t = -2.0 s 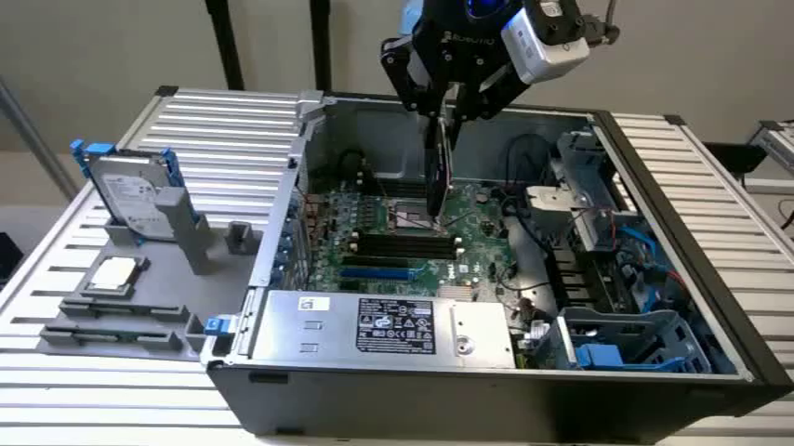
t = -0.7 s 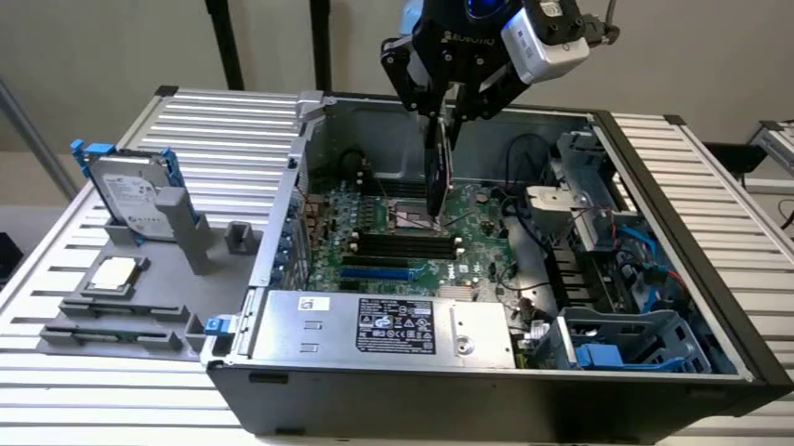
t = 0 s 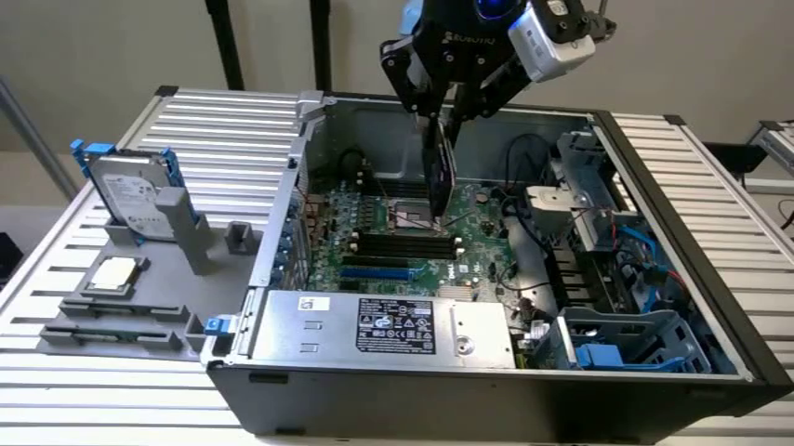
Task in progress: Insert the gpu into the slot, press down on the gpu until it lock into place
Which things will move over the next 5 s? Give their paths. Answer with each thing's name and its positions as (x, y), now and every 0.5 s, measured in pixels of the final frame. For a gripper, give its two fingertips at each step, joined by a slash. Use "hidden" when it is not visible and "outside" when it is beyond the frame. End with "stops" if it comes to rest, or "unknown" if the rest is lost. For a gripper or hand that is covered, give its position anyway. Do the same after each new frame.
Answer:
graphics card: (437, 160) (436, 158) (435, 157) (433, 156) (430, 155) (428, 155) (426, 154) stops

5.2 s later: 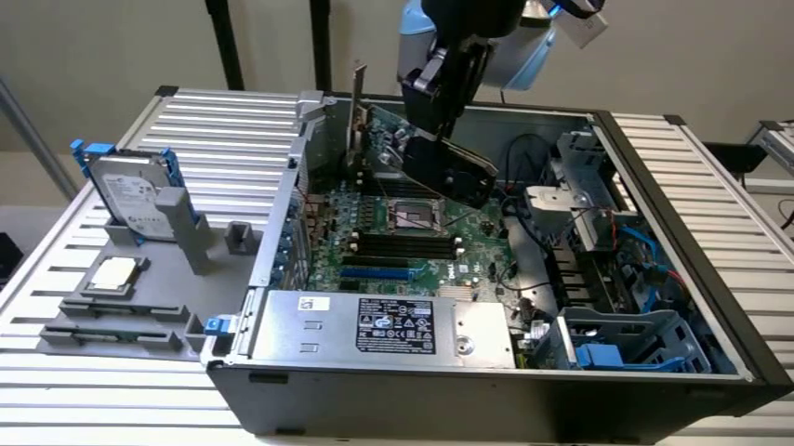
graphics card: (419, 155) (419, 156) (419, 157) (418, 158) (418, 159) (418, 159) (418, 159) (418, 159) (418, 162) (417, 165) (410, 170)

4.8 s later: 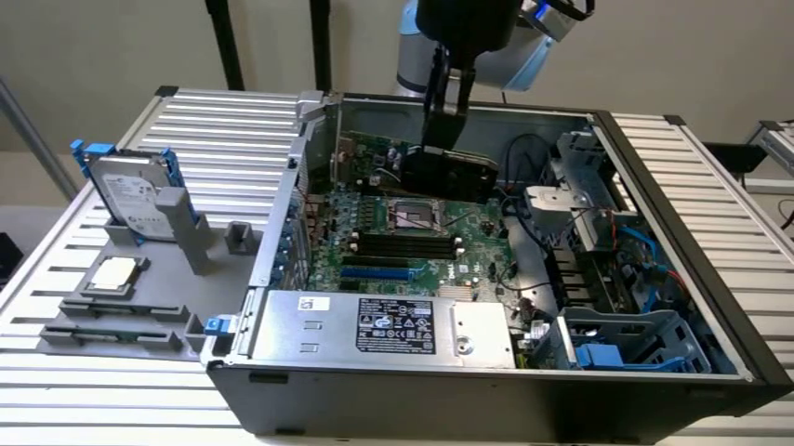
graphics card: (413, 167) (406, 173) (402, 179) (399, 184) (397, 189) (395, 193) (394, 199) (393, 202) stops
gripper: (427, 155)/(426, 165) (418, 160)/(417, 170) (414, 166)/(413, 176) (411, 170)/(410, 181) (410, 174)/(410, 185) (407, 179)/(406, 190) (406, 185)/(405, 196) stops

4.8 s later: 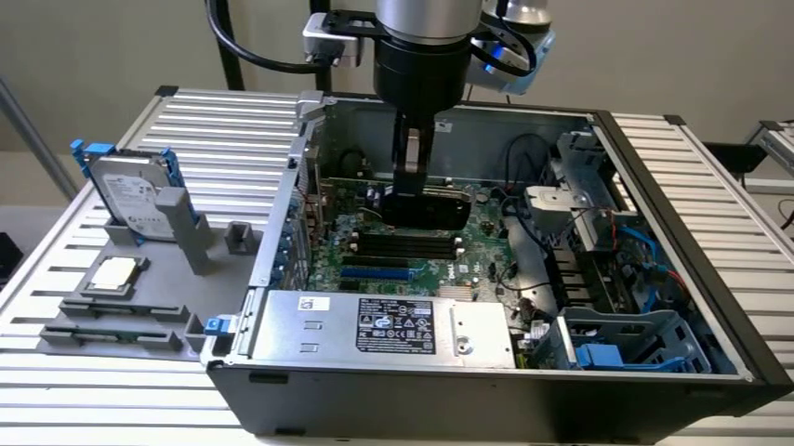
graphics card: (392, 204) (390, 208) (387, 213) (382, 219) (377, 224) (376, 229) (375, 234) (374, 239) (373, 243) stops
gripper: (404, 191)/(404, 202) (405, 193)/(404, 204) (398, 199)/(398, 210) (390, 204)/(389, 215) (389, 210)/(388, 221) (389, 215)/(388, 226) (388, 220)/(388, 232) (387, 226)/(387, 237) (387, 231)/(387, 242) stops

